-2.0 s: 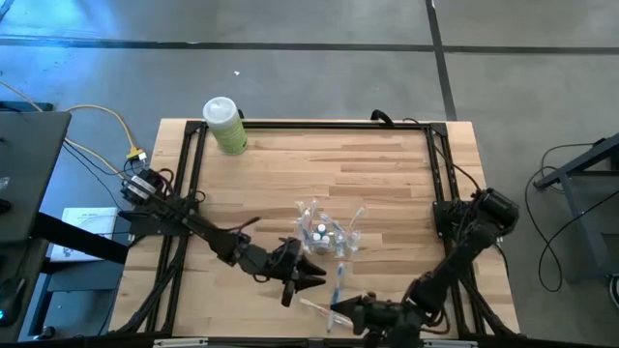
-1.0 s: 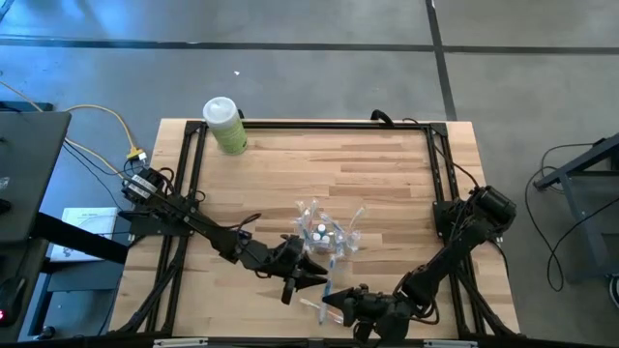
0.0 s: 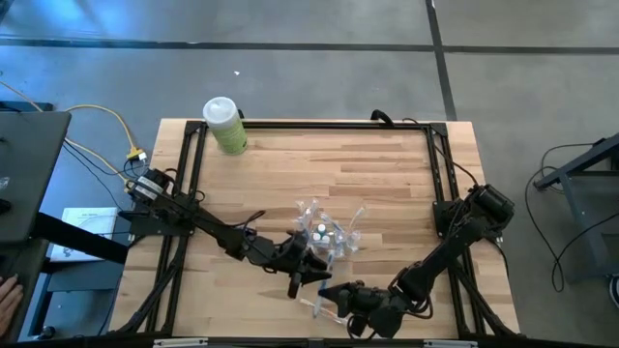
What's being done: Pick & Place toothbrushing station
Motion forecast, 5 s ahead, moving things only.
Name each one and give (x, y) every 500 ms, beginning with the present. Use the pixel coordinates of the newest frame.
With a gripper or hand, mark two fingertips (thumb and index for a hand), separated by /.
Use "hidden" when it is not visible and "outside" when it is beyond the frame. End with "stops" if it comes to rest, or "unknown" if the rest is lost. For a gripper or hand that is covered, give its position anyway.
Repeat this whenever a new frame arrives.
wrapped blue toothbrush: (323, 284) (323, 286) (321, 286) (307, 296) (308, 292) (312, 289) (313, 289) (312, 291) (310, 295) (312, 292) (315, 286)
robot's left gripper: (332, 269)/(332, 276) (332, 273)/(332, 274) (329, 280)/(328, 280) (310, 294)/(310, 294) (313, 288)/(313, 289) (314, 288)/(314, 288) (317, 287)/(317, 288) (317, 288)/(316, 288) (315, 291)/(315, 292) (316, 288)/(316, 289) (319, 283)/(319, 284)
robot's right gripper: (321, 291)/(320, 291) (323, 290)/(320, 291) (341, 287)/(339, 286) (354, 273)/(357, 267) (362, 251)/(366, 245) (379, 236)/(386, 225) (366, 253)/(372, 242) (344, 286)/(344, 277) (333, 289)/(332, 282) stops

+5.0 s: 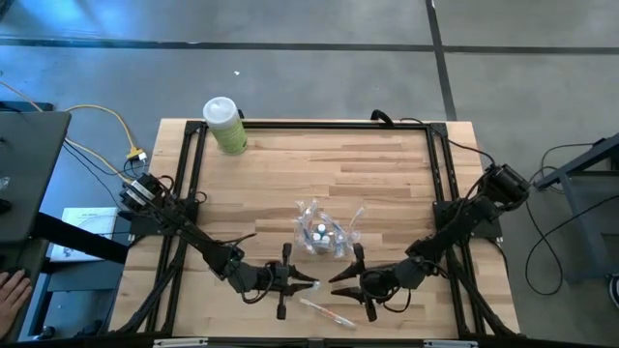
wrapped blue toothbrush: (315, 286) (320, 281) (323, 278) (324, 281) (335, 285) (351, 267) (349, 237) (347, 225) stops
robot's left gripper: (319, 283)/(319, 284) (323, 281)/(323, 282) (326, 275)/(326, 276) (326, 276)/(325, 277) (321, 284)/(319, 295) (318, 289)/(316, 301) stops
robot's right gripper: (331, 292)/(329, 283) (326, 289)/(322, 271) (323, 285)/(320, 273) (321, 279)/(321, 277) (333, 293)/(332, 292) (361, 256)/(362, 255) (342, 238)/(342, 237) (351, 231)/(351, 230) (348, 234)/(351, 226) (347, 238)/(352, 224) (356, 250)/(361, 236)

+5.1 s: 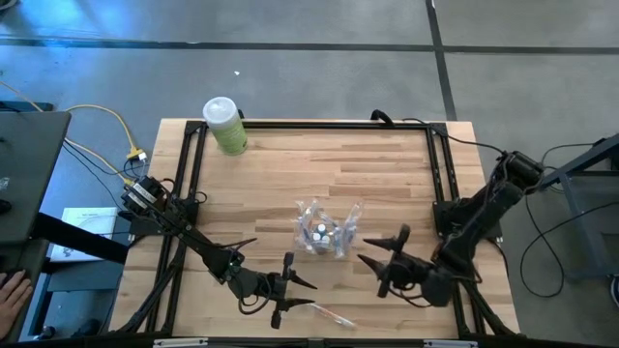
robot's left gripper: (317, 290)/(315, 302) (317, 290)/(315, 302) (316, 290)/(314, 302) (316, 290)/(314, 302) (302, 301)/(299, 311) (302, 292)/(299, 302) (303, 295)/(300, 304) (302, 295)/(299, 305) (301, 301)/(300, 304) (301, 302)/(301, 302) (294, 299)/(294, 299)
robot's right gripper: (358, 253)/(363, 240) (364, 287)/(364, 272) (380, 326)/(372, 312) (365, 331)/(357, 317) (361, 323)/(354, 309) stops

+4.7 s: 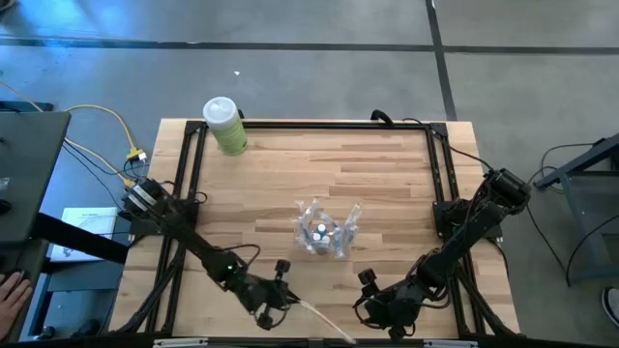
wrapped blue toothbrush: (349, 226) (349, 226) (349, 226) (349, 226) (349, 226) (349, 226) (349, 226) (349, 226) (354, 226) (360, 225) (362, 225)
wrapped orange toothbrush: (326, 321) (316, 300) (307, 282) (298, 266) (289, 250) (272, 254) (273, 256) (286, 242) (299, 234) (311, 227) (317, 225)
clear holder with toiletries: (326, 237) (326, 237) (326, 237) (326, 237) (326, 237) (326, 237) (326, 237) (326, 237) (331, 236) (336, 236) (339, 236)
robot's left gripper: (301, 301)/(301, 301) (286, 292)/(286, 292) (278, 279)/(278, 279) (272, 255)/(273, 256) (258, 245)/(258, 245) (236, 253)/(236, 253) (240, 252)/(240, 252) (244, 241)/(244, 241) (262, 229)/(262, 229) (292, 224)/(292, 224) (306, 218)/(306, 218)

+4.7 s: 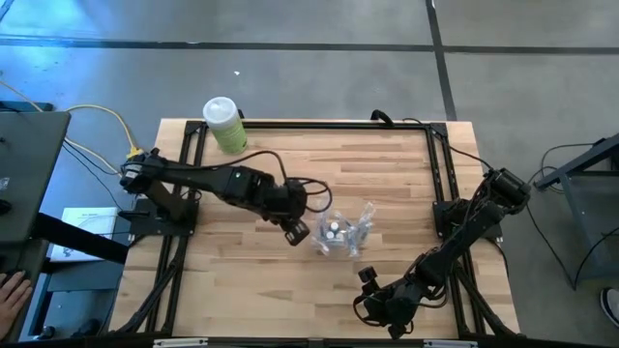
human hand: (4, 275)/(22, 273) (4, 275)/(22, 272) (3, 275)/(22, 272) (3, 279)/(21, 275) (2, 289)/(17, 285) (1, 299)/(14, 294) outside outside (1, 297)/(15, 288) (1, 291)/(16, 278) (1, 285)/(17, 271)
robot's left gripper: (298, 218)/(298, 218) (309, 221)/(309, 221) (308, 221)/(310, 227) (312, 220)/(316, 228) (315, 204)/(319, 214) (286, 203)/(287, 204) (257, 178)/(257, 178) (248, 172)/(248, 172) (252, 188)/(252, 188) (251, 198)/(251, 199) (250, 208)/(250, 208)
robot's right gripper: (363, 319)/(356, 305) (363, 318)/(357, 304) (364, 318)/(357, 304) (364, 317)/(357, 304) (360, 311)/(354, 298) (379, 269)/(379, 267) (407, 229)/(407, 229) (420, 221)/(420, 221) (402, 221)/(402, 221) (392, 222)/(392, 222) (392, 222)/(392, 222)

